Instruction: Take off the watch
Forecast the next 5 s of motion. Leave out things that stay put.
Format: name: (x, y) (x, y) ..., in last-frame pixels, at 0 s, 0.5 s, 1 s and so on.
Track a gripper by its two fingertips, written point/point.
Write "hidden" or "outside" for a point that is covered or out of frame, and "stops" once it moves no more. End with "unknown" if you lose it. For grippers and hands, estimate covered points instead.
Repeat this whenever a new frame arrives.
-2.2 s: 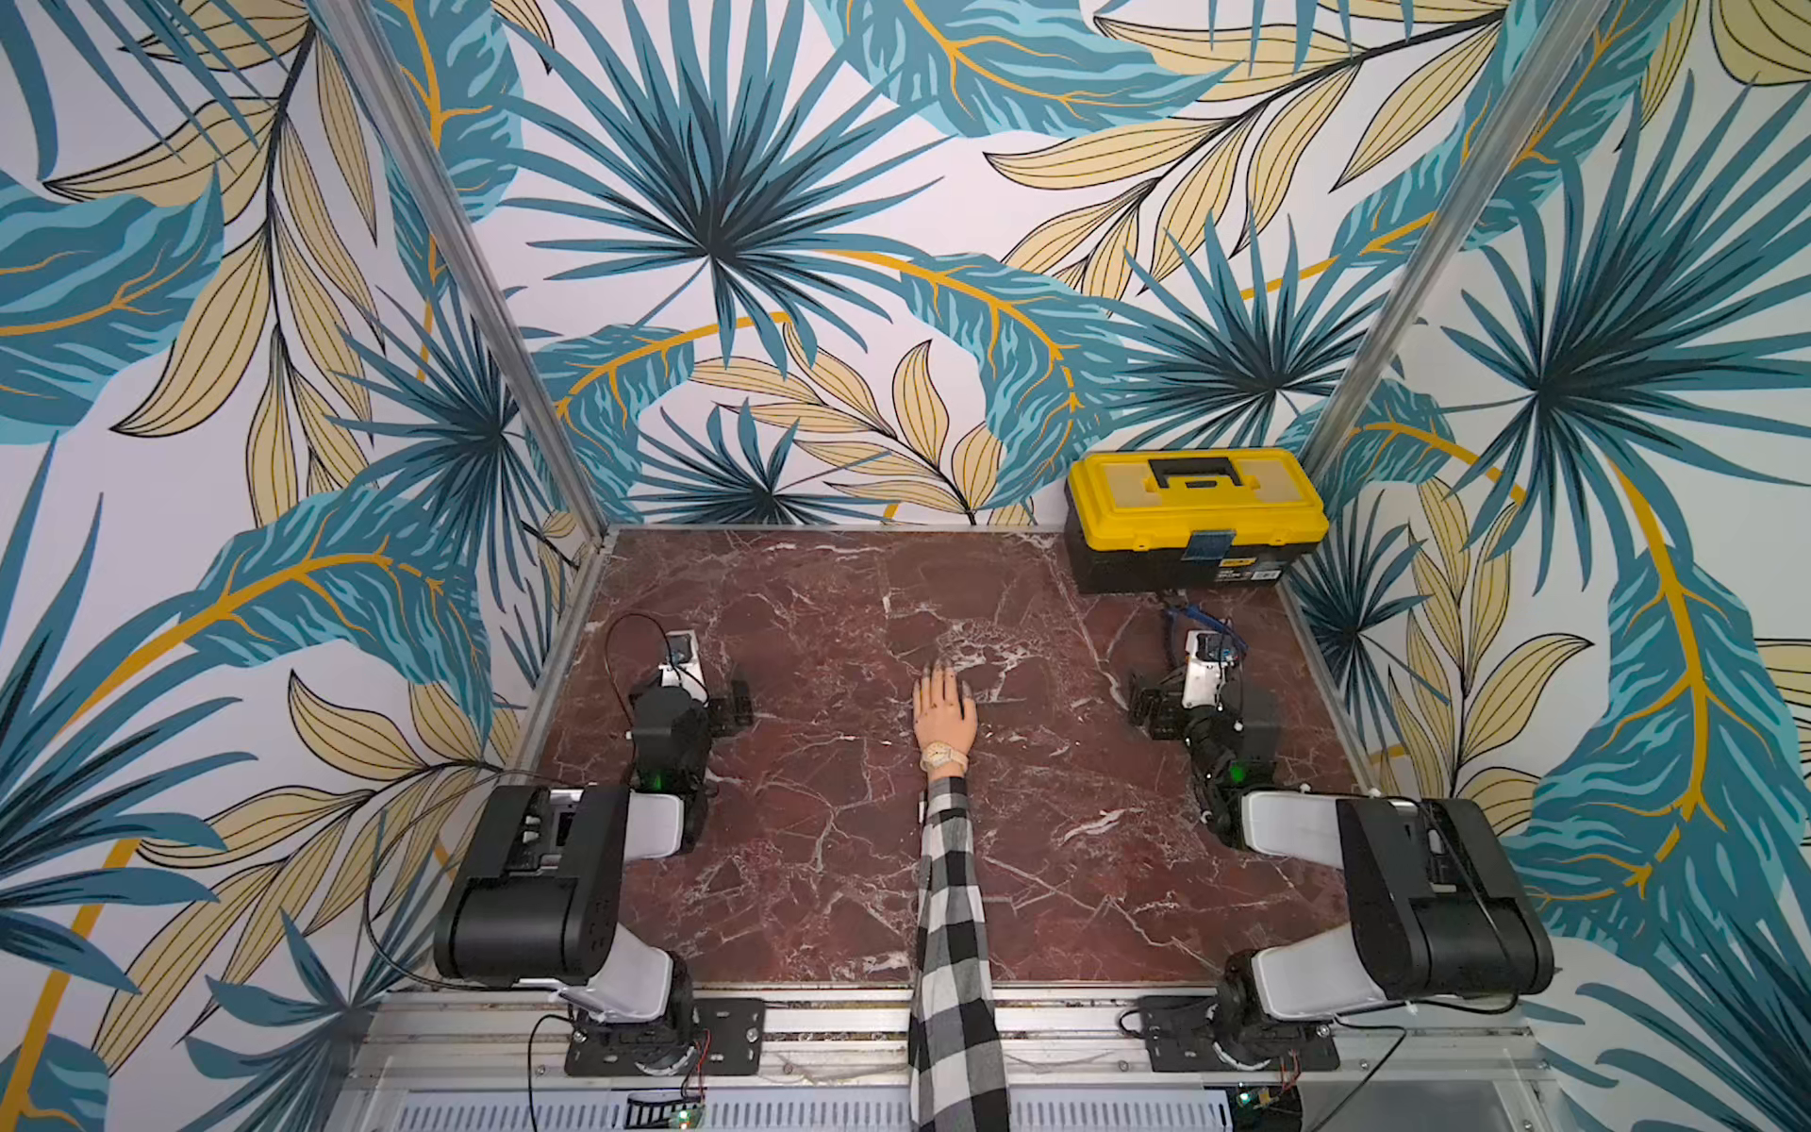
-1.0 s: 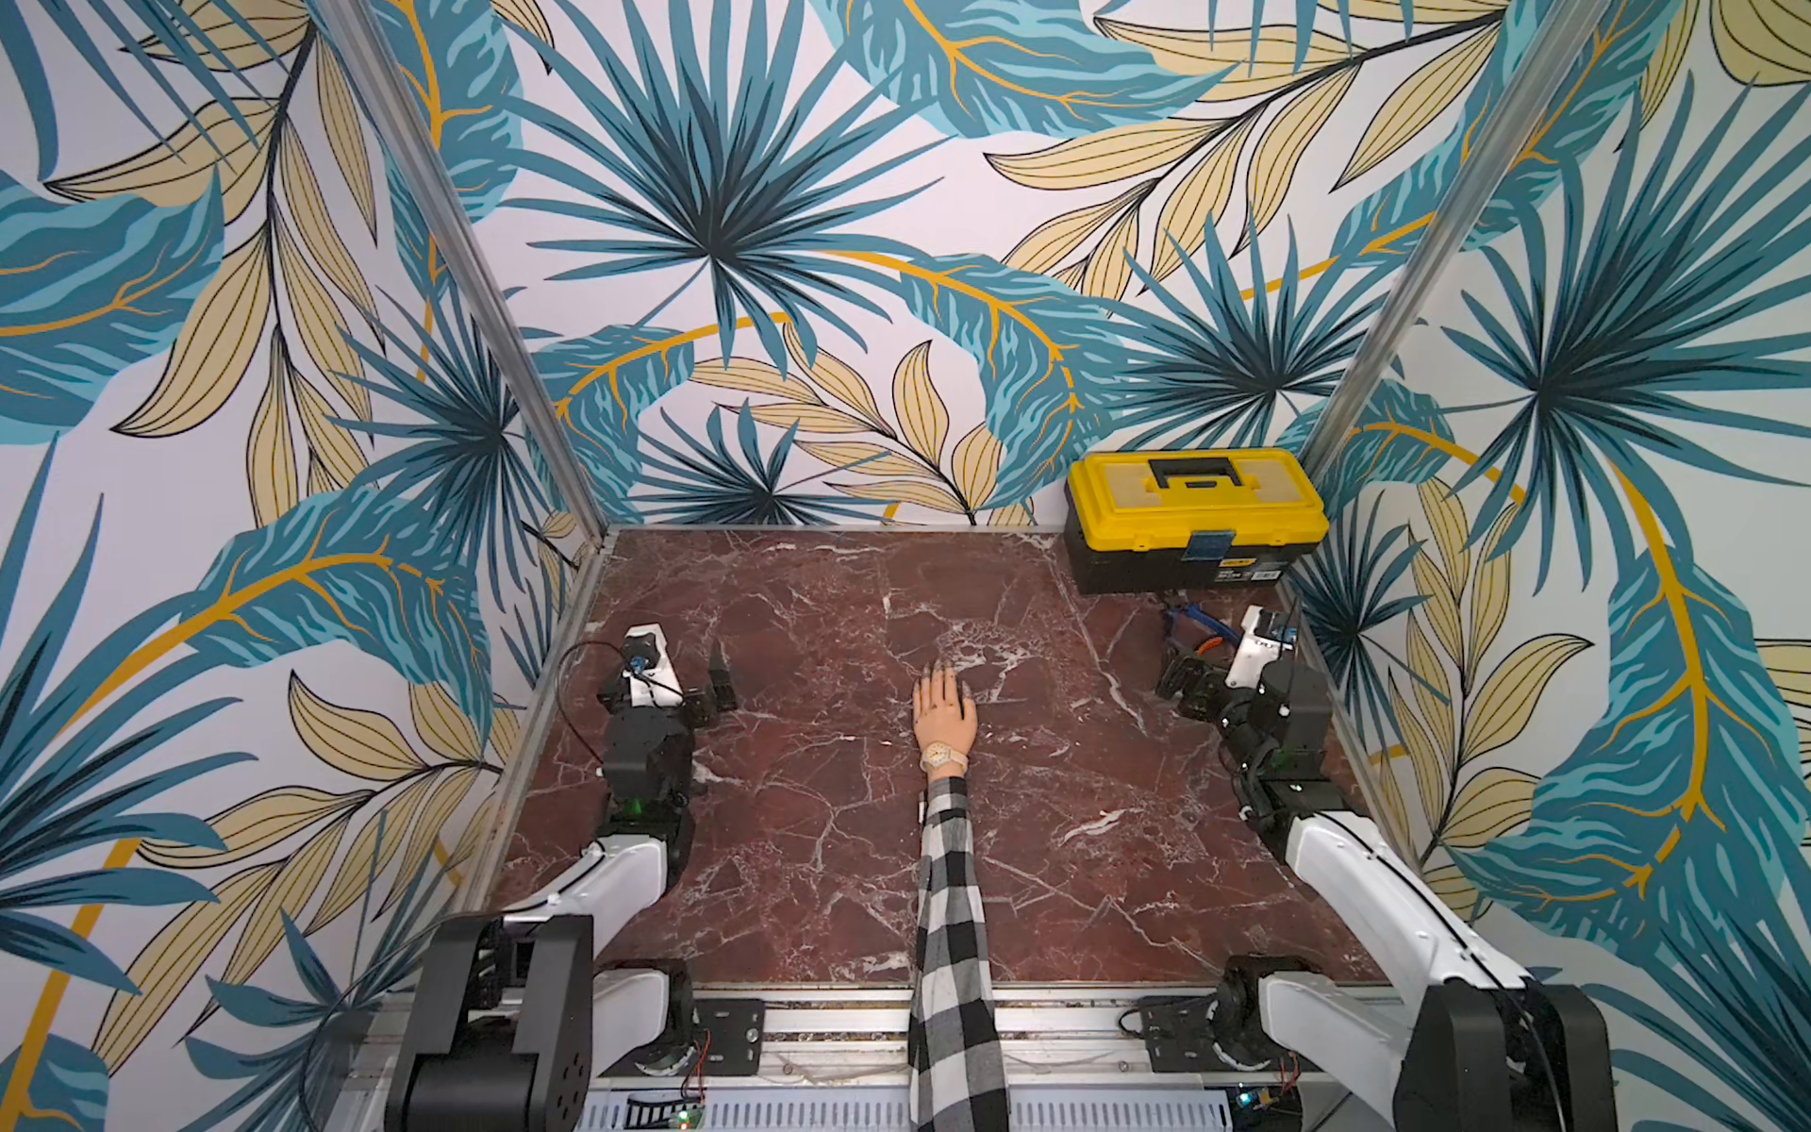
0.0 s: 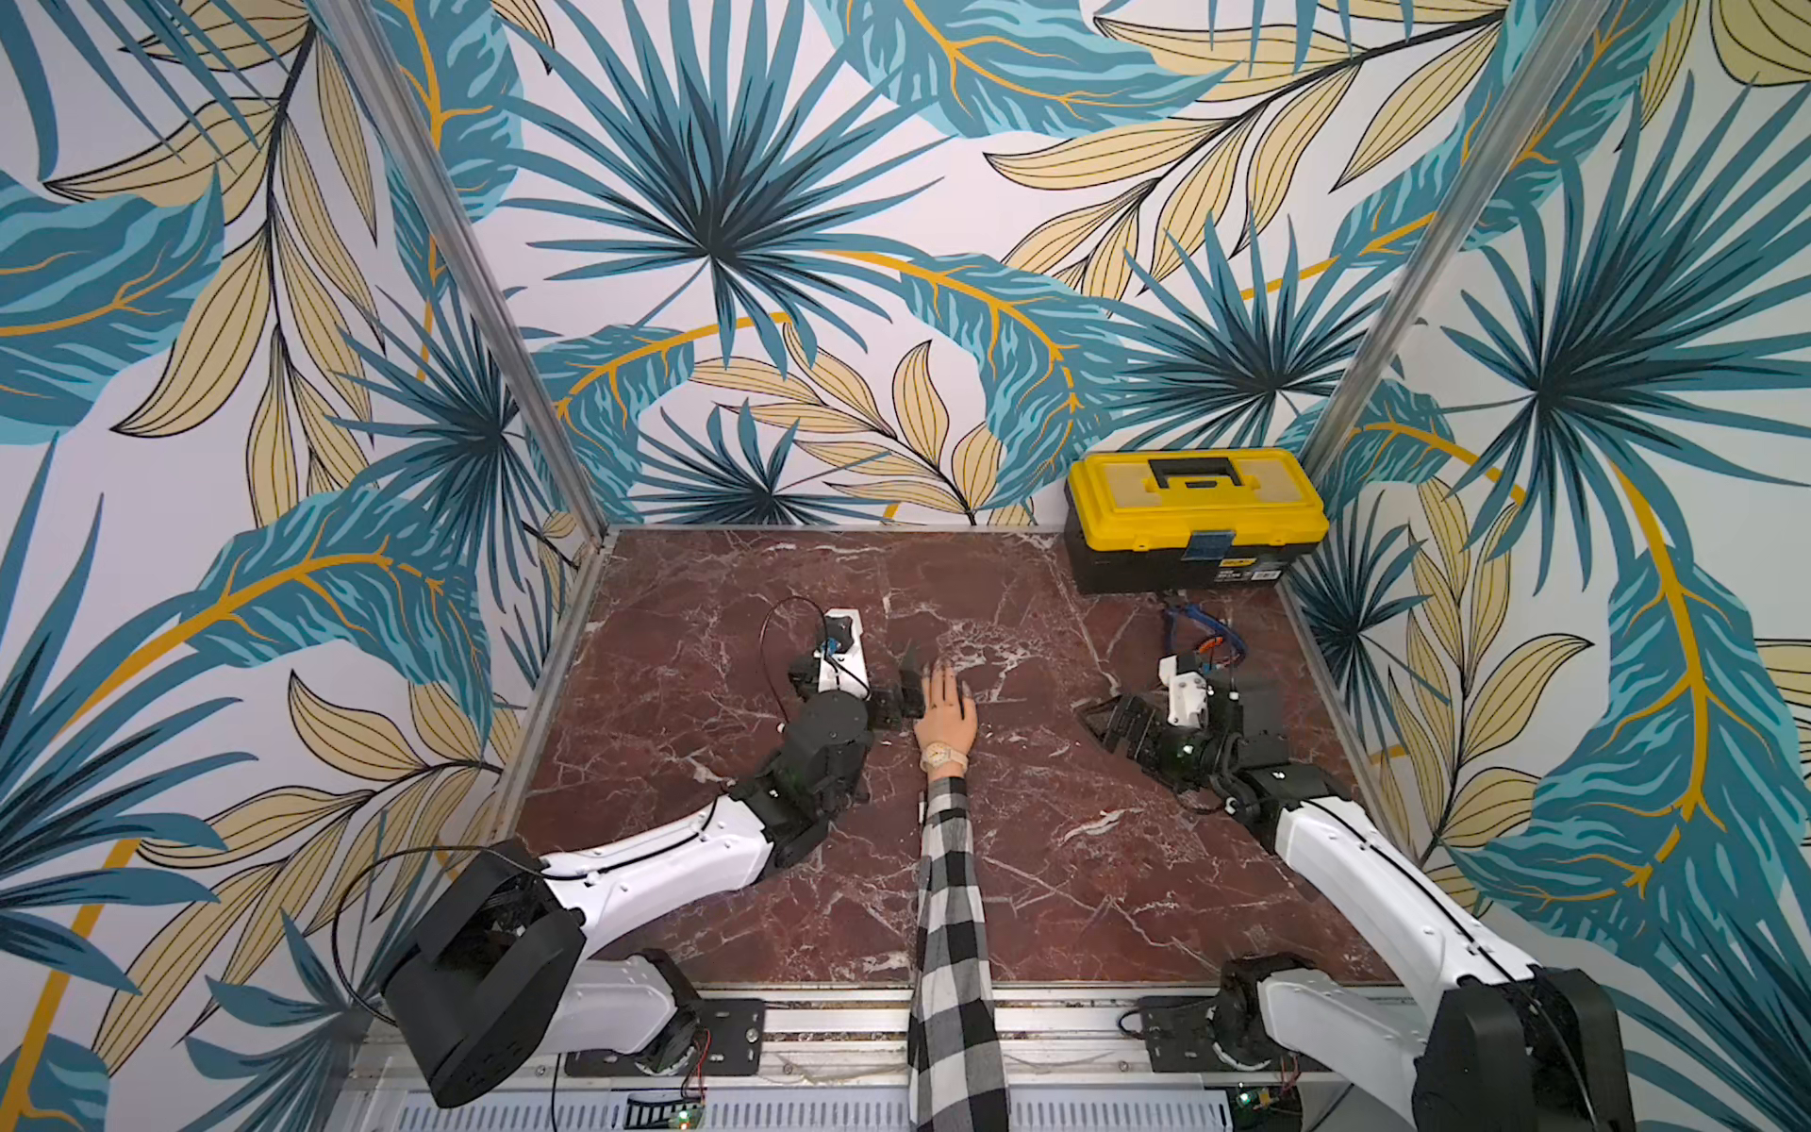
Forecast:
beige wristwatch: (942, 758) (942, 758) (942, 758) (942, 758) (940, 758) (940, 756) (994, 756) (1006, 768) (1001, 781) (985, 781) (979, 781)
mannequin arm with plaid sleeve: (954, 923) (954, 923) (954, 923) (954, 923) (949, 923) (941, 923) (973, 923) (993, 927) (1001, 931) (985, 933) (979, 934)
left gripper: (801, 671)/(908, 668) (838, 677)/(907, 691) (876, 683)/(906, 714) (908, 691)/(908, 734) (916, 696)/(916, 738) (917, 696)/(917, 739) (896, 689)/(901, 734) (879, 693)/(886, 736) (863, 697)/(873, 738) (849, 688)/(864, 732) (881, 697)/(896, 744)
right gripper: (1081, 716)/(1126, 696) (1034, 715)/(1068, 689) (988, 714)/(1009, 682) (947, 712)/(961, 676) (940, 710)/(959, 676) (944, 713)/(966, 676) (995, 711)/(1015, 676) (995, 729)/(999, 698) (979, 746)/(968, 717) (965, 741)/(954, 706) (986, 745)/(985, 705)

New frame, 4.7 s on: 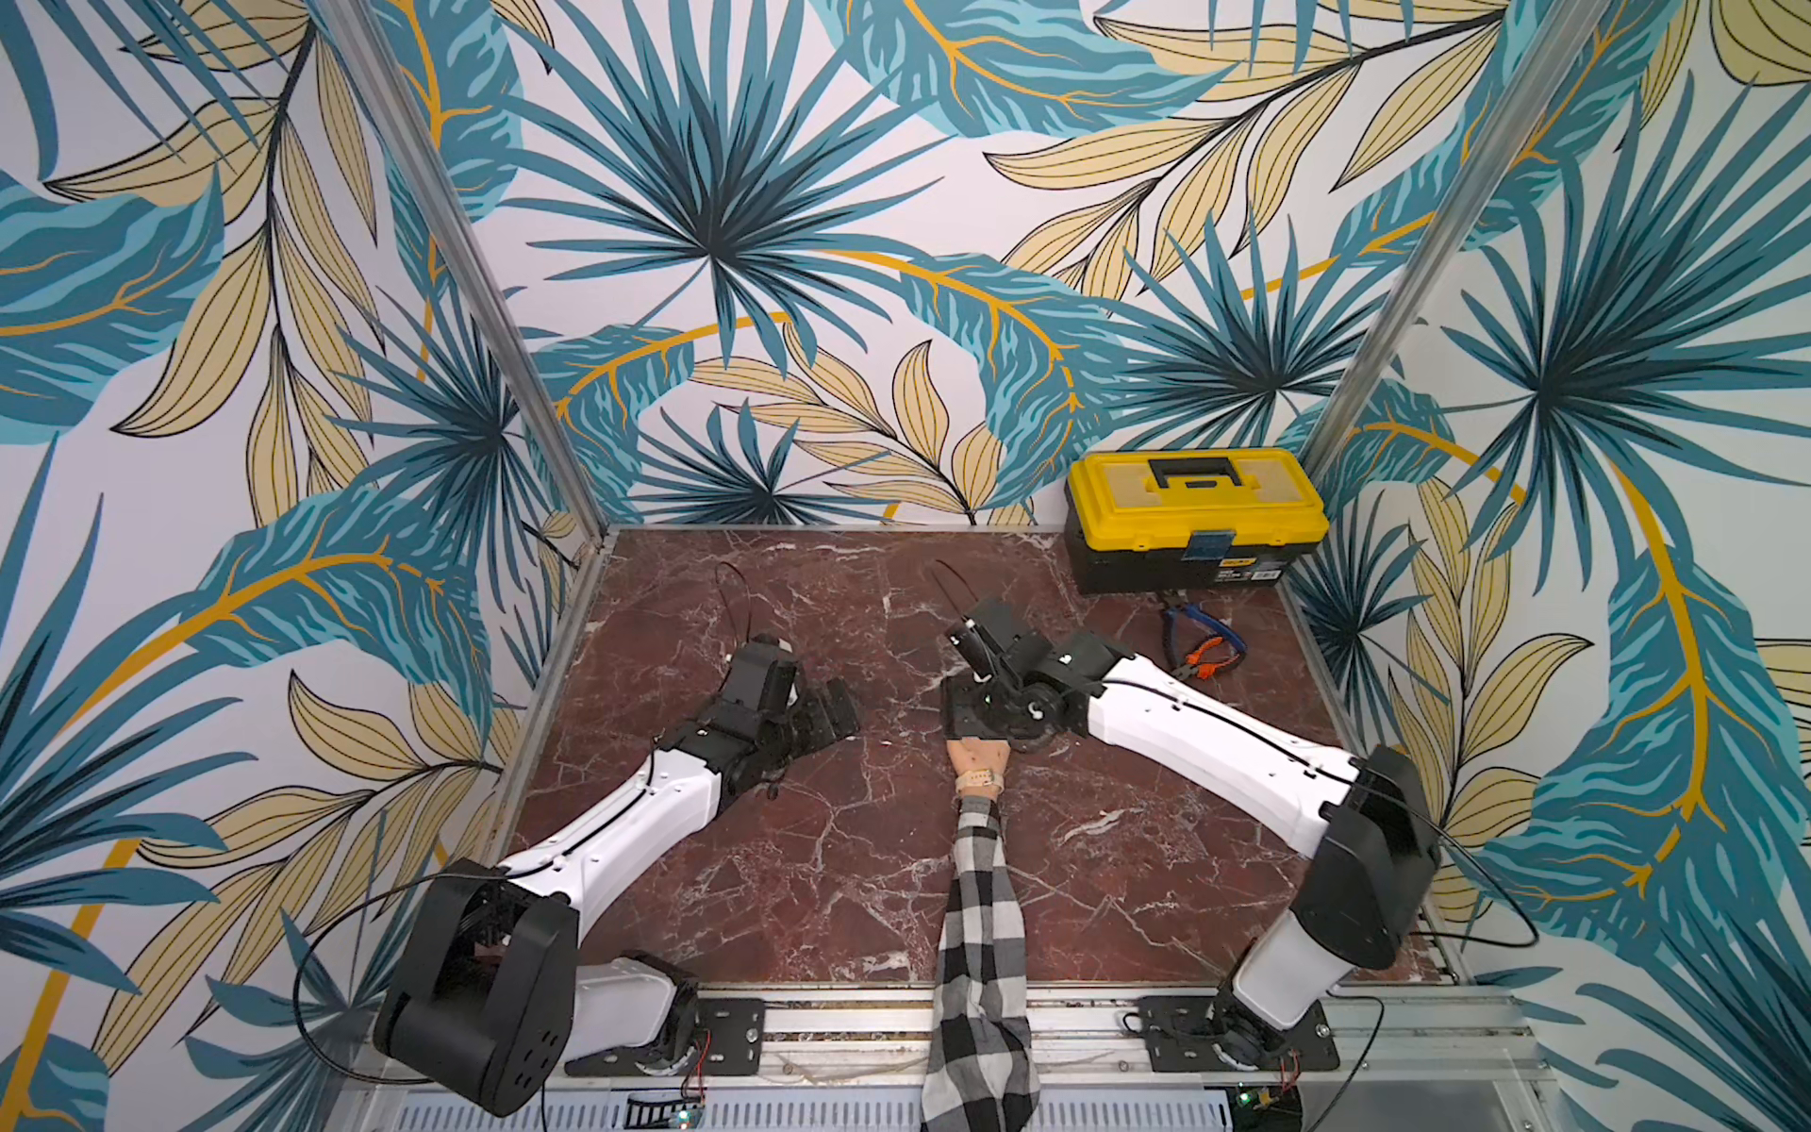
left gripper: (843, 685)/(860, 730) (905, 705)/(920, 753) (928, 724)/(940, 770) (936, 727)/(946, 772) (946, 729)/(954, 775) (948, 732)/(954, 775) (930, 735)/(936, 778) stops
right gripper: (959, 739)/(948, 702) (1005, 750)/(1010, 707) (982, 764)/(1005, 727) (980, 764)/(1002, 729) (977, 766)/(1000, 732) (970, 771)/(992, 737) (961, 768)/(984, 736) (958, 770)/(978, 737) stops

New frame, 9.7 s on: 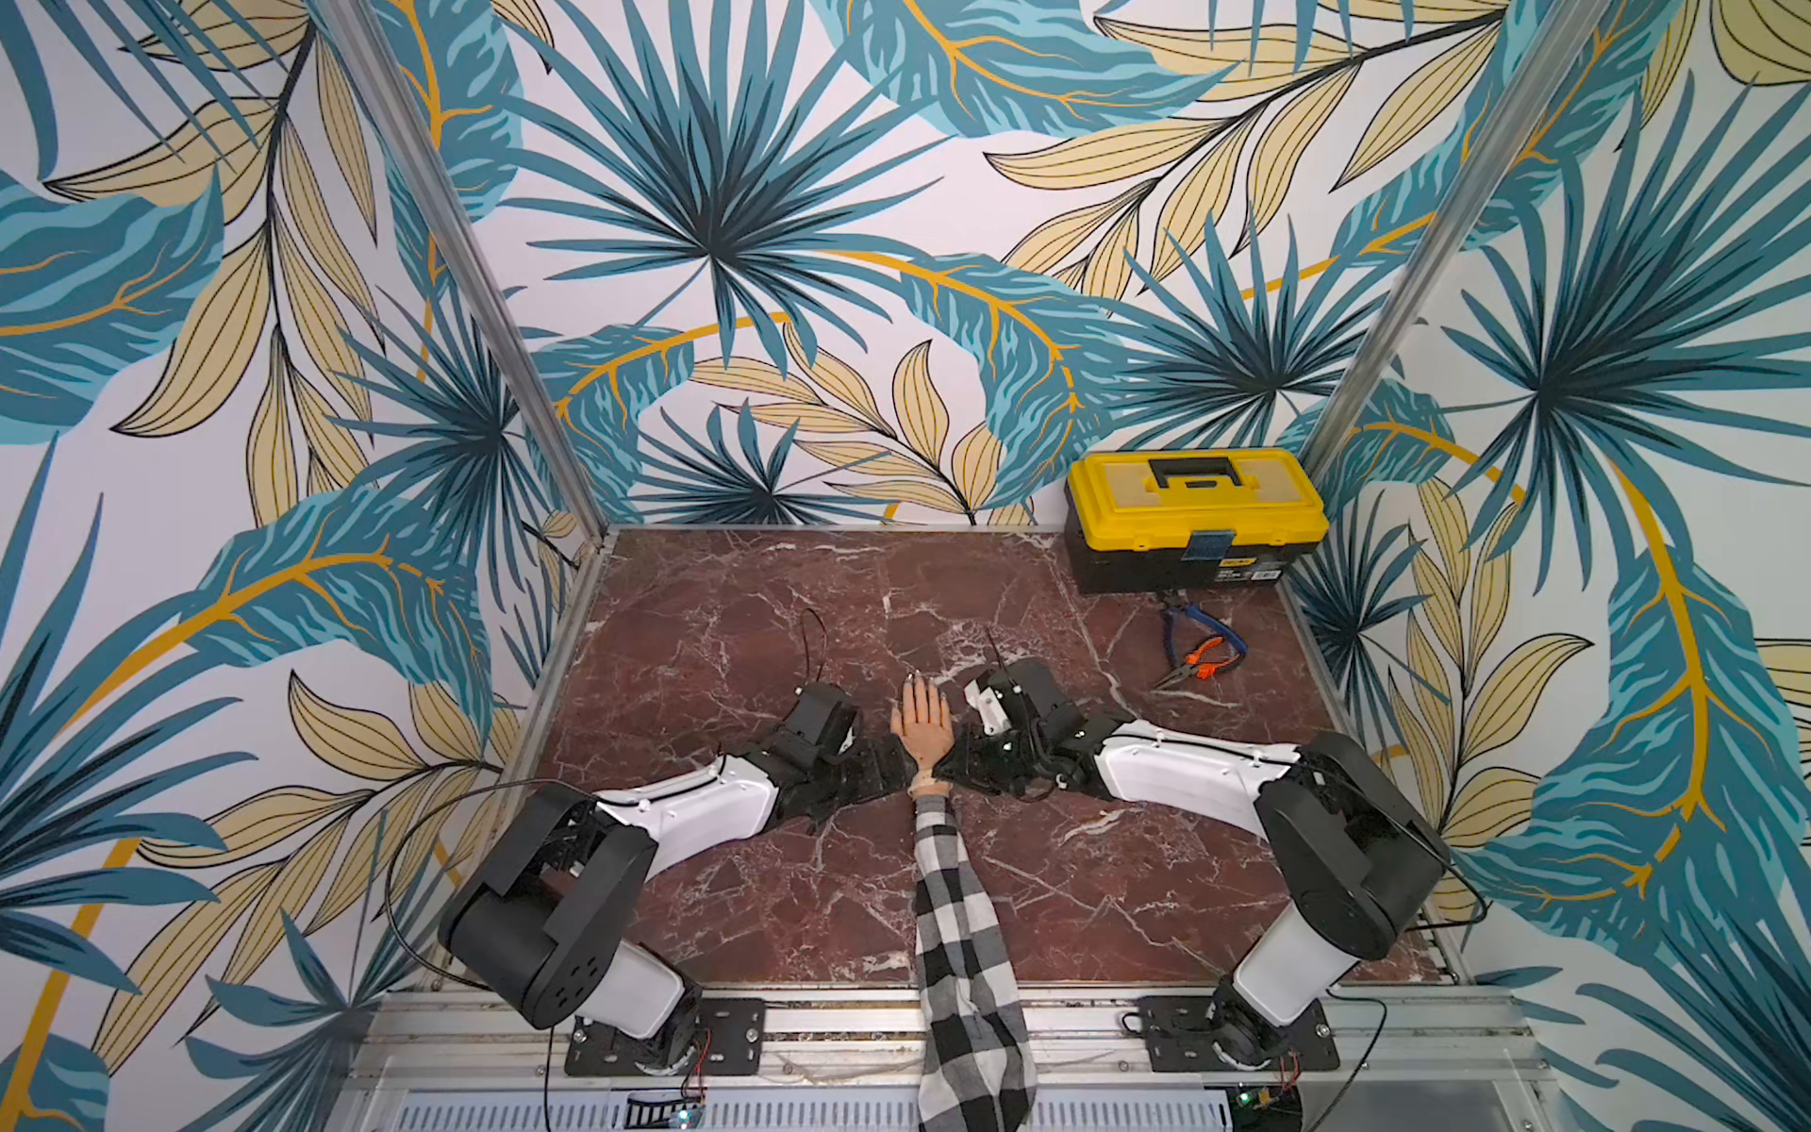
right gripper: (931, 773)/(956, 739) (933, 757)/(956, 726) (928, 758)/(948, 726) (919, 773)/(933, 736) (922, 775)/(930, 737) (924, 768)/(935, 732) (920, 769)/(933, 734) (917, 781)/(920, 743) (919, 780)/(922, 741) (925, 778)/(937, 741) (914, 764)/(942, 739)

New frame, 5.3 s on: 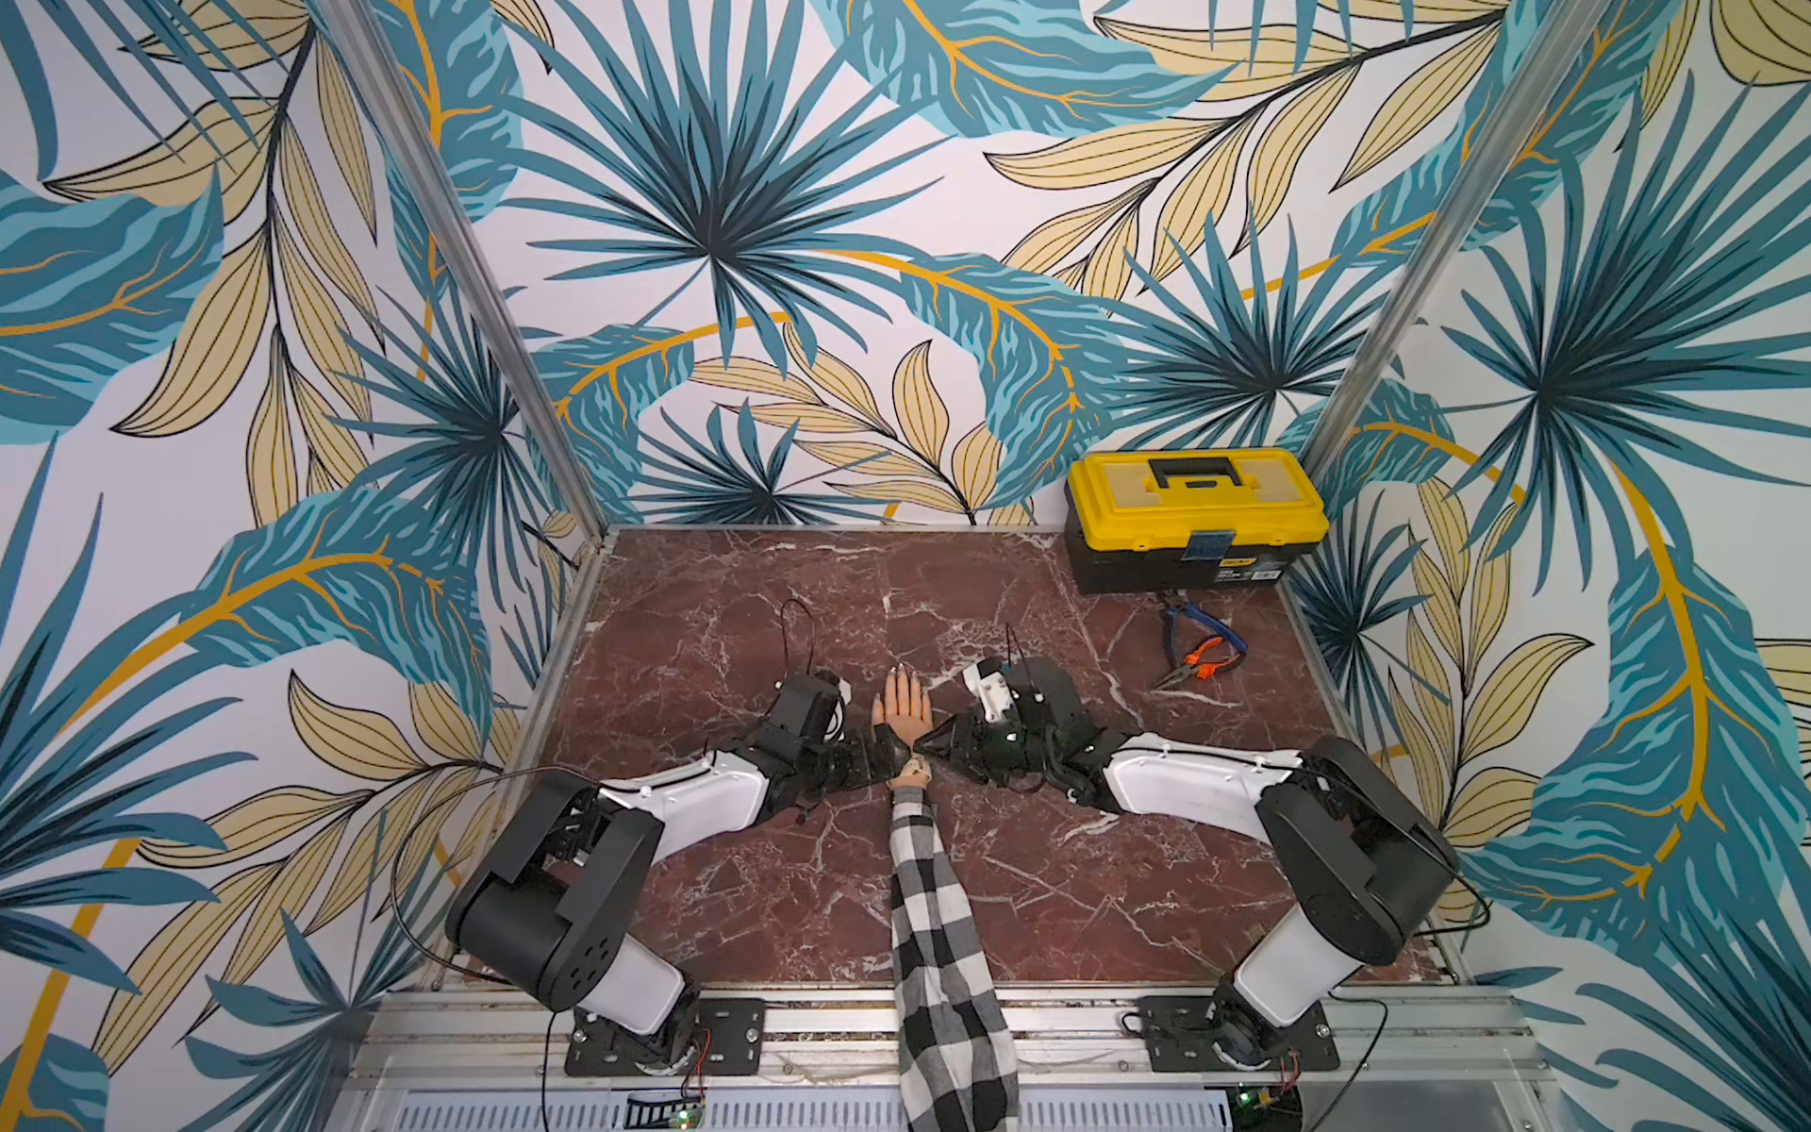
left gripper: (891, 727)/(900, 770) (872, 736)/(886, 778) (869, 736)/(883, 778) (866, 736)/(881, 779) (864, 736)/(878, 781) (865, 736)/(878, 781) (868, 736)/(879, 781) (865, 736)/(876, 780) stops
right gripper: (911, 747)/(942, 724) (920, 739)/(937, 707) (908, 770)/(908, 730) (904, 773)/(901, 735) (899, 777)/(894, 740) (898, 766)/(901, 731) (899, 747)/(916, 714) (899, 750)/(912, 716) (897, 768)/(893, 729) stops

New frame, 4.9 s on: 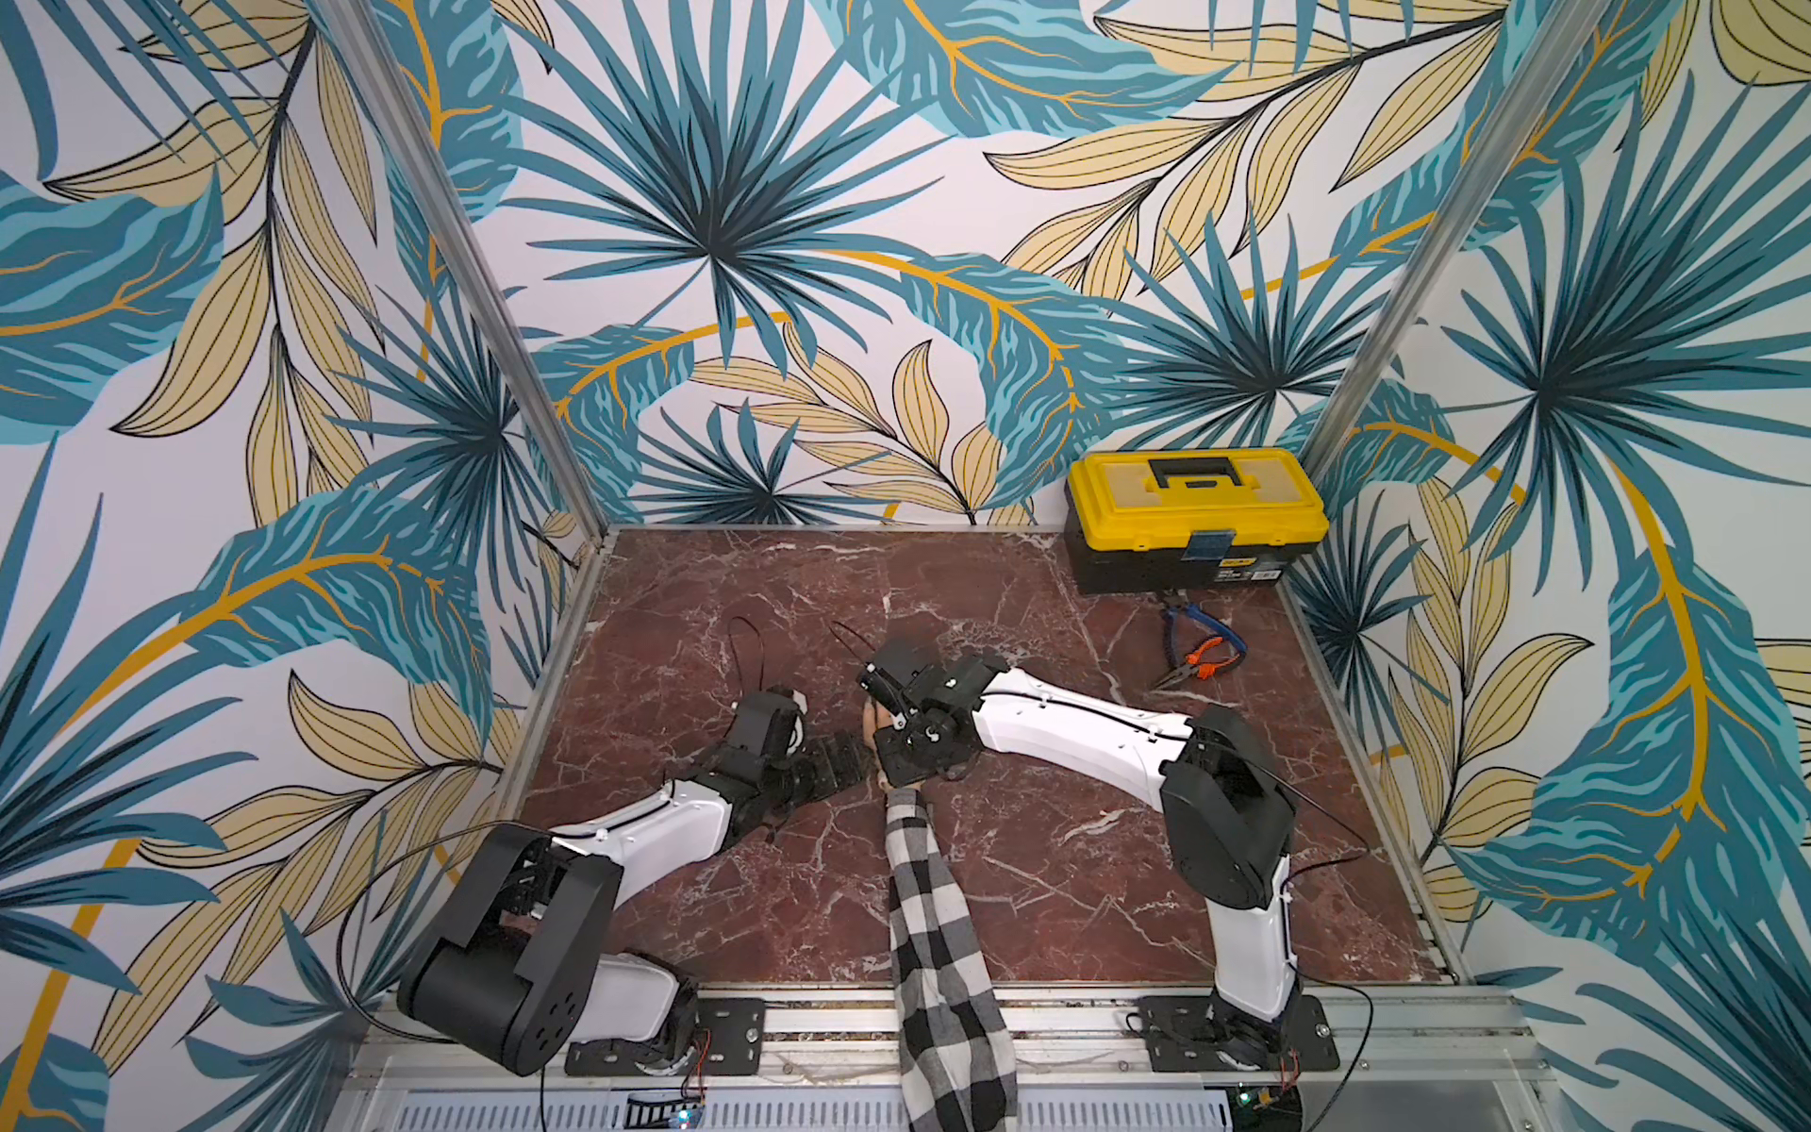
right gripper: (891, 781)/(880, 741) (908, 775)/(903, 736) (912, 756)/(917, 718) (914, 752)/(920, 714) (912, 769)/(907, 729) (910, 775)/(902, 736) (904, 753)/(923, 720) (916, 734)/(935, 702) (908, 755)/(906, 718) (910, 768)/(898, 729) (923, 771)/(910, 731)

